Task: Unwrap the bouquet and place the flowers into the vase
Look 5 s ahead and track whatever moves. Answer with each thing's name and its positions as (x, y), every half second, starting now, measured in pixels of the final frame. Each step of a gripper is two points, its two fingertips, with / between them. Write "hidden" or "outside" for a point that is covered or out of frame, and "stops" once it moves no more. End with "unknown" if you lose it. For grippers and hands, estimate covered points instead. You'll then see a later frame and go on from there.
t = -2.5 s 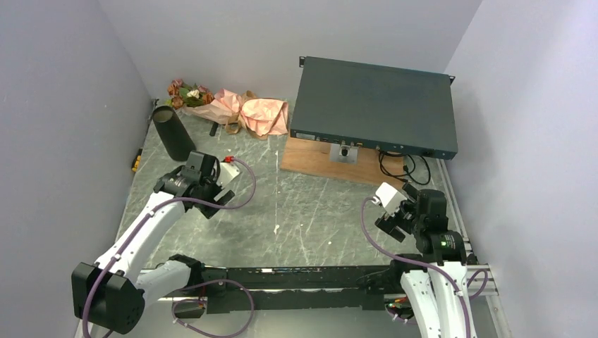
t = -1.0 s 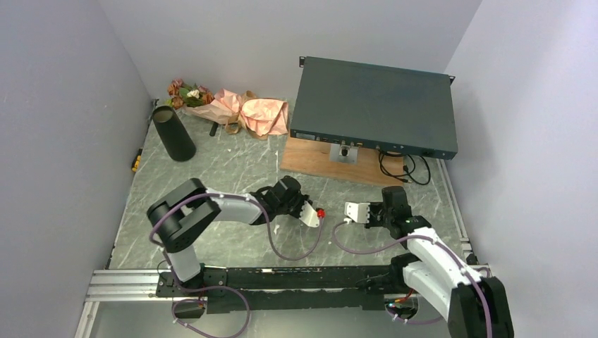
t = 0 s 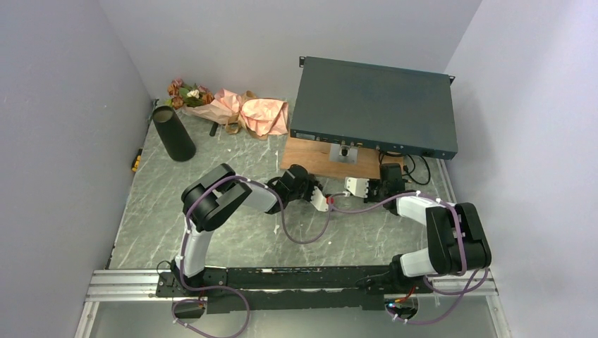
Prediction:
dark rack unit on wooden stand: (370, 120) (371, 112) (376, 98) (379, 92) (380, 87) stops
robot's left gripper: (313, 177)/(313, 177) (321, 172)/(321, 172) (327, 163)/(327, 163) (333, 154)/(333, 154) (332, 148)/(332, 148) (330, 143)/(330, 143) (295, 155)/(295, 155) (271, 143)/(275, 159) (242, 103)/(264, 114) (254, 109)/(271, 117) (260, 119)/(273, 124)
robot's right gripper: (377, 187)/(377, 187) (378, 182)/(378, 182) (383, 167)/(383, 167) (389, 155)/(389, 154) (389, 151)/(389, 151) (388, 147)/(388, 147) (367, 151)/(368, 151) (353, 168)/(357, 159) (347, 163)/(369, 141) (351, 152)/(376, 134) (351, 153)/(377, 134)

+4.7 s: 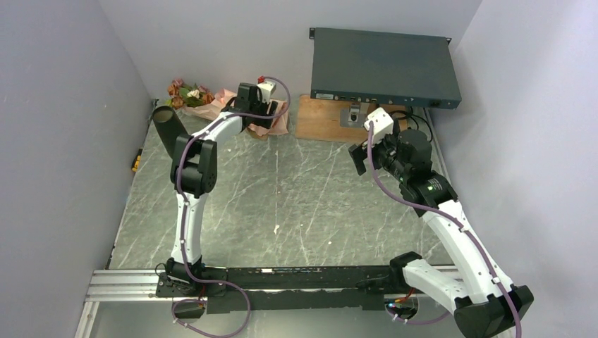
bouquet in pink paper: (231, 107) (233, 107) (235, 107) (236, 107) (237, 113) (245, 137) (262, 176) (263, 179) (263, 179) (265, 178) (271, 174)
tan ribbon: (239, 118) (244, 117) (248, 117) (249, 117) (250, 122) (257, 144) (276, 180) (273, 183) (270, 183) (271, 181) (274, 179)
robot's left gripper: (258, 116)/(273, 122) (265, 122)/(275, 126) (272, 126)/(281, 129) (273, 123)/(281, 126) (274, 132)/(274, 132) (271, 167)/(271, 167) (274, 221)/(274, 221) (267, 202)/(264, 218) (225, 169)/(232, 177) (243, 173)/(245, 176) (259, 163)/(261, 166)
robot's right gripper: (351, 152)/(377, 134) (351, 154)/(377, 135) (351, 154)/(377, 136) (351, 155)/(376, 136) (350, 156)/(375, 136) (345, 165)/(368, 147) (347, 181)/(370, 161) (343, 196)/(361, 174) (320, 188)/(332, 170) (300, 187)/(308, 174) (296, 199)/(303, 189)

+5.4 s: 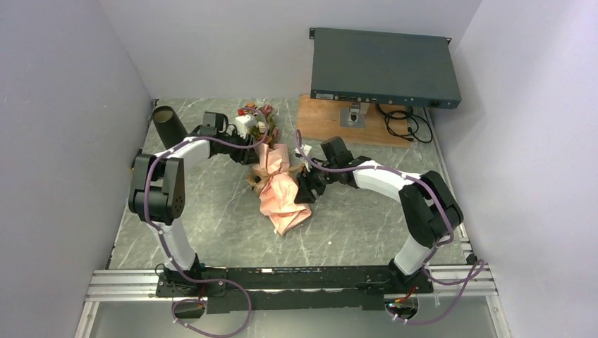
bouquet in pink paper: (275, 172) (275, 172) (275, 172) (275, 172) (275, 171) (269, 171) (259, 170) stops
tan ribbon: (276, 176) (276, 176) (276, 176) (276, 176) (277, 176) (274, 176) (268, 177) (264, 178) stops
robot's left gripper: (255, 157)/(260, 160) (236, 174)/(241, 183) (258, 192)/(260, 201) (249, 187)/(252, 195) (261, 188)/(263, 195) (261, 177)/(261, 177) (246, 168)/(247, 170) (225, 167)/(227, 176) stops
robot's right gripper: (294, 201)/(300, 190) (299, 184)/(306, 171) (298, 184)/(307, 173) (300, 188)/(309, 177) (300, 187)/(308, 178) (305, 185)/(305, 185) (305, 186)/(305, 186) (302, 182)/(306, 177) (296, 180)/(299, 167) (295, 186)/(295, 175) (307, 206)/(305, 199)

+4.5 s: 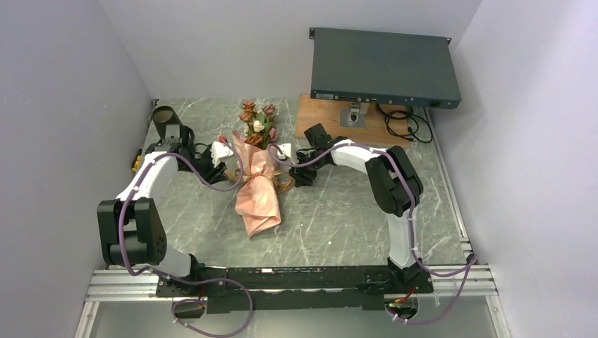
tan ribbon: (263, 178) (263, 179) (264, 181) (265, 182) (265, 183) (267, 184) (268, 184) (271, 186) stops
robot's left gripper: (227, 169)/(229, 178) (227, 167)/(229, 176) (226, 164)/(230, 173) (225, 161)/(228, 170) (224, 169)/(227, 178) (232, 176)/(233, 185) (240, 181)/(240, 181) (235, 180)/(235, 180) (235, 182)/(235, 182) stops
robot's right gripper: (295, 186)/(295, 176) (307, 207)/(306, 200) (286, 200)/(286, 189) (278, 201)/(279, 188) (275, 192)/(275, 192) (277, 194)/(277, 194) (279, 194)/(279, 194) (287, 191)/(287, 191) (289, 191)/(289, 191) (290, 190)/(290, 190) (300, 185)/(300, 185)

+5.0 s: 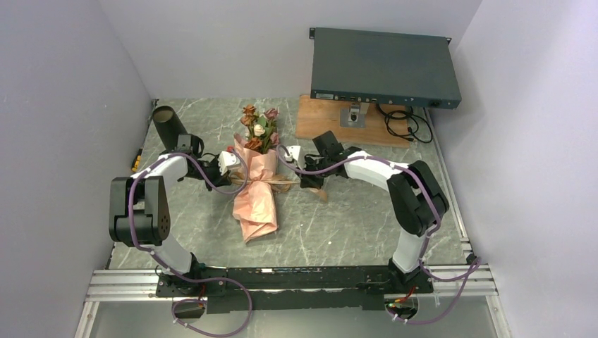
bouquet in pink paper: (257, 175) (250, 174) (250, 175) (255, 175) (260, 175) (265, 175) stops
tan ribbon: (275, 184) (275, 185) (285, 189) (290, 189) (295, 188) stops
robot's left gripper: (230, 183)/(230, 183) (222, 181)/(222, 181) (222, 183)/(222, 183) (225, 184)/(225, 184) (219, 184)/(219, 184) (212, 182)/(212, 182) (205, 187)/(205, 187) (203, 177)/(206, 190) (238, 174)/(239, 188) (247, 178)/(248, 191) (249, 185)/(250, 191)
robot's right gripper: (302, 186)/(302, 186) (320, 188)/(320, 188) (346, 195)/(346, 195) (358, 197)/(358, 197) (367, 196)/(367, 196) (373, 196)/(374, 195) (374, 196)/(374, 195) (376, 203)/(381, 192) (350, 202)/(355, 186) (308, 189)/(313, 173) (296, 188)/(299, 180)

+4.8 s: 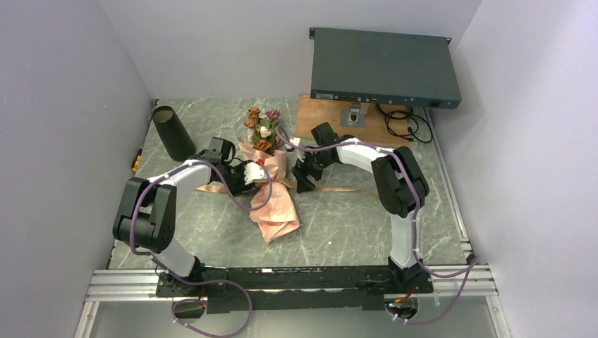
bouquet in pink paper: (269, 175) (268, 174) (264, 174) (268, 174) (272, 174) (277, 174) (282, 174) (284, 174) (281, 174) (277, 174) (269, 175)
tan ribbon: (297, 189) (296, 187) (292, 187) (289, 187) (284, 187) (284, 186) (291, 187) (296, 188) stops
robot's left gripper: (249, 181)/(250, 193) (248, 186)/(248, 186) (237, 186)/(237, 186) (224, 183)/(224, 183) (212, 187)/(212, 187) (202, 183)/(202, 183) (216, 171)/(219, 192) (256, 177)/(257, 188) (254, 182)/(254, 182) (240, 183)/(240, 183) (234, 182)/(234, 182)
robot's right gripper: (298, 191)/(302, 176) (299, 186)/(299, 185) (298, 185)/(298, 184) (307, 187)/(307, 186) (310, 187)/(311, 187) (312, 189)/(312, 188) (319, 191)/(319, 191) (317, 193)/(317, 193) (317, 192)/(318, 192) (322, 193)/(322, 192) (330, 194)/(331, 193)

